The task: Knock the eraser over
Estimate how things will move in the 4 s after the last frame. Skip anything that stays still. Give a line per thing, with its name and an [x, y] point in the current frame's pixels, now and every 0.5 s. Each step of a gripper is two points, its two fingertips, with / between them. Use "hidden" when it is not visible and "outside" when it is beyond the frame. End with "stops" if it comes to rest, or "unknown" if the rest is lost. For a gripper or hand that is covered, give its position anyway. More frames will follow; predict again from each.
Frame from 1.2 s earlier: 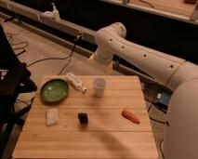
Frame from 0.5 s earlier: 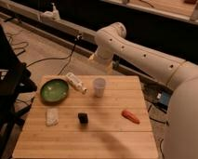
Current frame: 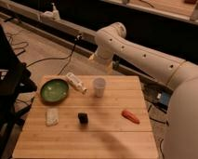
robot's right gripper: [93, 65]/[112, 74] [95, 66]/[110, 74] [100, 69]/[104, 71] [101, 80]/[102, 80] [102, 97]/[103, 97] [102, 97]/[103, 97] [101, 102]/[102, 102] [94, 114]/[96, 115] [85, 114]/[87, 114]

